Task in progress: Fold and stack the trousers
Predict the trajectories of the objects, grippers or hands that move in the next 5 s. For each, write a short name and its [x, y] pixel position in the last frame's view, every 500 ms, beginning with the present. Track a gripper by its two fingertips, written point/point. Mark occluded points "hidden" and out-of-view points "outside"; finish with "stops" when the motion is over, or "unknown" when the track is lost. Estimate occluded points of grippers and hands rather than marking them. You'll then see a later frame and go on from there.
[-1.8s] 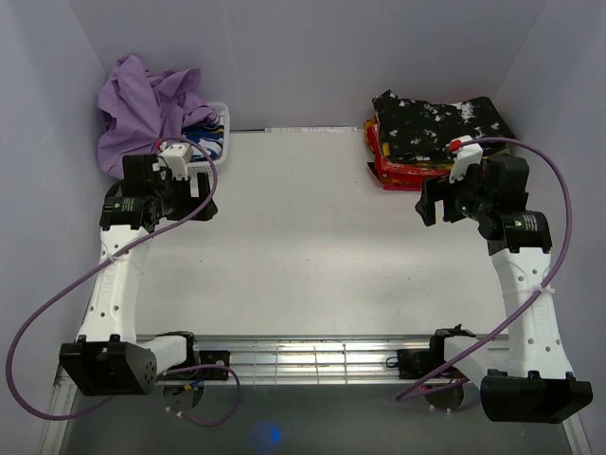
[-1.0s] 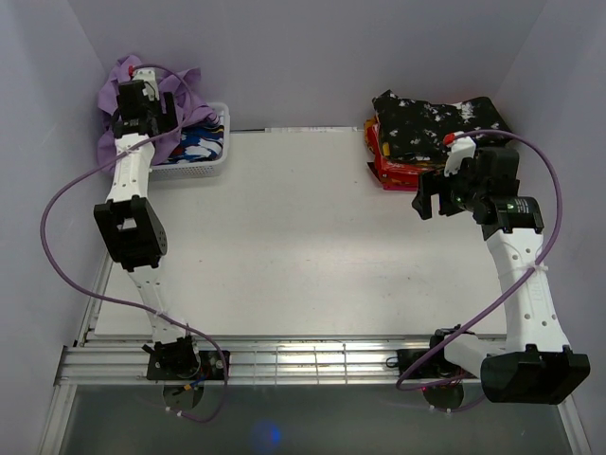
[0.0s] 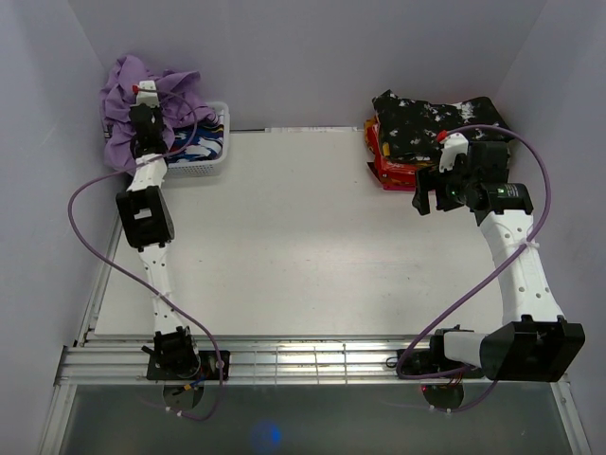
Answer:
purple trousers: [149, 111] [160, 93] [181, 94] [200, 95] [214, 99] [206, 101] [211, 107] [214, 109] [264, 143] [269, 197] [266, 237]
robot's left gripper: [149, 108]/[149, 108] [131, 50]/[132, 50] outside outside outside [193, 4]/[193, 4] [198, 9]/[198, 9] [207, 12]/[207, 12] [221, 53]/[221, 54] [208, 162]/[210, 165] [179, 195]/[198, 203]
robot's right gripper: [414, 202]/[443, 193] [410, 196]/[439, 186] [403, 190]/[430, 177] [365, 209]/[385, 187] [278, 190]/[291, 162] [257, 205]/[264, 172] [253, 184]/[269, 157] [257, 182]/[257, 181] [347, 132]/[348, 132] [366, 166]/[366, 165] [313, 278]/[312, 277]

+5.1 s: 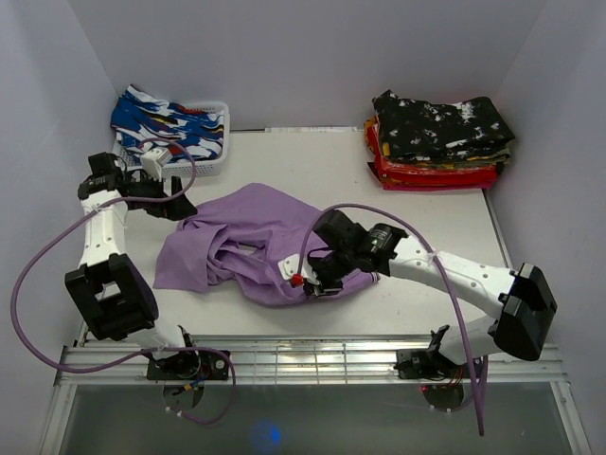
purple trousers: [266, 246] [275, 255] [275, 255] [280, 253] [286, 254] [281, 262] [282, 263] [283, 264] [285, 262] [297, 254] [318, 244]
robot's left gripper: [178, 204]/[197, 211] [188, 232]/[208, 239] [193, 202]/[213, 208] [194, 193]/[214, 198] [194, 201]/[215, 205] [192, 203]/[214, 206] [193, 202]/[215, 205] [196, 222]/[217, 222] [193, 228]/[214, 227] [193, 220]/[214, 219] [191, 212]/[213, 213]
robot's right gripper: [308, 298]/[304, 289] [337, 217]/[349, 199] [311, 203]/[326, 192] [313, 225]/[314, 224] [332, 225]/[333, 224] [315, 294]/[312, 263] [316, 229]/[329, 208] [302, 238]/[314, 230] [306, 227]/[306, 226] [354, 181]/[354, 180] [380, 170]/[396, 160]

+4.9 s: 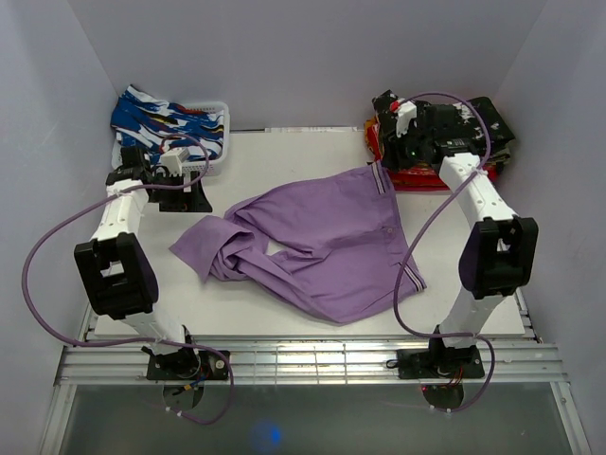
purple trousers: [318, 244] [318, 244] [318, 256] [323, 266] [327, 267] [333, 267] [344, 267] [352, 267] [351, 267] [345, 266] [341, 267]
robot's left gripper: [190, 209]/[212, 209] [194, 246]/[216, 251] [191, 268]/[209, 276] [176, 249]/[197, 255] [197, 259]/[215, 272] [187, 257]/[187, 257] [166, 250]/[185, 267] [211, 245]/[223, 264] [216, 242]/[216, 242] [117, 255]/[117, 255] [95, 288]/[95, 288]
robot's right gripper: [382, 164]/[394, 156] [375, 252]/[385, 240] [387, 289]/[393, 276] [363, 256]/[369, 238] [369, 253]/[379, 239] [401, 260]/[412, 246] [415, 263]/[428, 246] [413, 266]/[426, 246] [413, 266]/[427, 247] [418, 265]/[432, 246] [436, 264]/[452, 244]

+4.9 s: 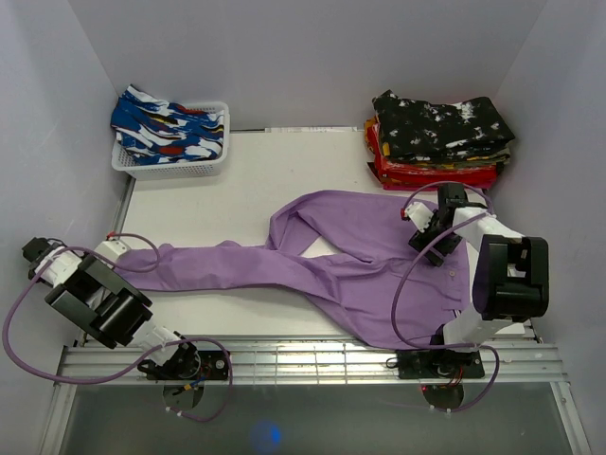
purple trousers: [341, 266] [342, 269] [341, 270] [338, 270] [334, 270] [326, 266] [323, 263] [320, 261] stops
robot's left gripper: [96, 288]/[96, 288] [100, 304]/[100, 304] [95, 248]/[112, 269] [172, 235]/[188, 243] [186, 259]/[196, 261] [183, 234]/[183, 234] [138, 199]/[138, 199] [123, 184]/[142, 187] [157, 208]/[171, 209] [172, 223]/[175, 224] [171, 193]/[171, 193]
robot's right gripper: [435, 264]/[450, 244] [452, 267]/[469, 247] [450, 268]/[467, 246] [445, 269]/[461, 247] [445, 271]/[460, 248] [447, 276]/[460, 251] [451, 275]/[463, 249] [450, 267]/[462, 242] [436, 258]/[453, 236] [433, 267]/[451, 247] [435, 265]/[453, 245]

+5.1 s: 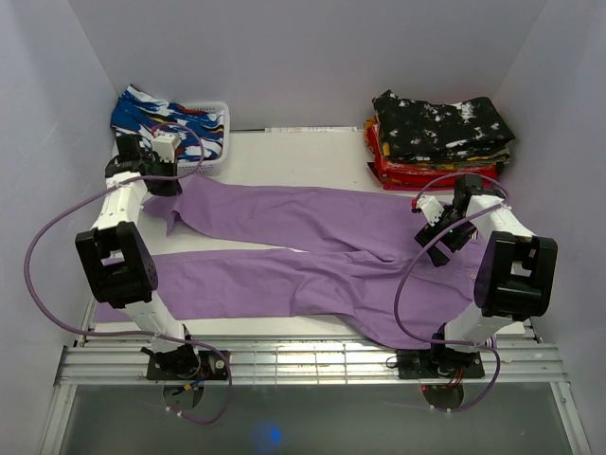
robot's left gripper: [181, 191]/[181, 191] [209, 250]/[218, 250] [189, 212]/[201, 213] [175, 234]/[187, 235] [172, 231]/[172, 231] [120, 214]/[135, 214] [176, 205]/[190, 208] [190, 248]/[200, 252] [185, 272]/[195, 275] [182, 248]/[194, 252] [185, 276]/[196, 280]
robot's right gripper: [436, 265]/[454, 245] [436, 264]/[454, 244] [436, 263]/[455, 242] [437, 269]/[454, 248] [441, 281]/[457, 261] [448, 277]/[463, 256] [442, 243]/[460, 221] [449, 290]/[462, 269] [466, 292]/[480, 271] [472, 264]/[490, 239] [462, 297]/[475, 278]

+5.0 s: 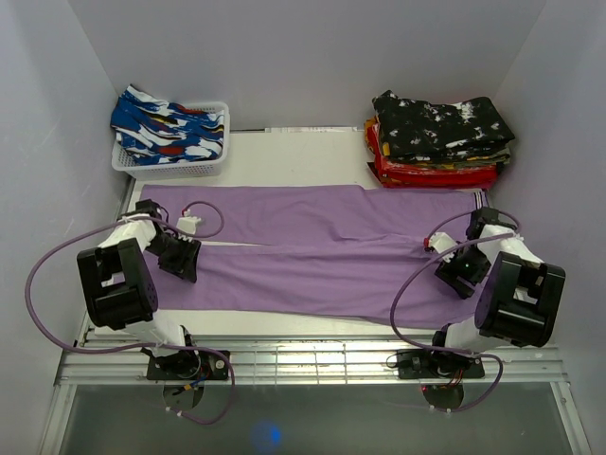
purple trousers: [319, 253] [319, 254] [319, 257] [315, 274] [314, 278] [314, 278] [314, 277] [314, 276] [314, 275] stops
robot's left gripper: [185, 276]/[196, 280] [183, 199]/[194, 201] [185, 225]/[192, 226] [165, 243]/[176, 245] [151, 182]/[170, 189] [149, 177]/[168, 182] [144, 172]/[163, 176] [145, 181]/[158, 187] [149, 188]/[156, 196] [158, 207]/[161, 213] [160, 209]/[160, 209]
robot's right gripper: [462, 297]/[475, 278] [459, 206]/[472, 191] [435, 240]/[446, 226] [435, 263]/[444, 246] [464, 191]/[478, 174] [465, 210]/[477, 196] [463, 212]/[466, 208] [474, 212]/[475, 211] [475, 209]/[476, 208] [473, 210]/[474, 209] [476, 199]/[476, 198]

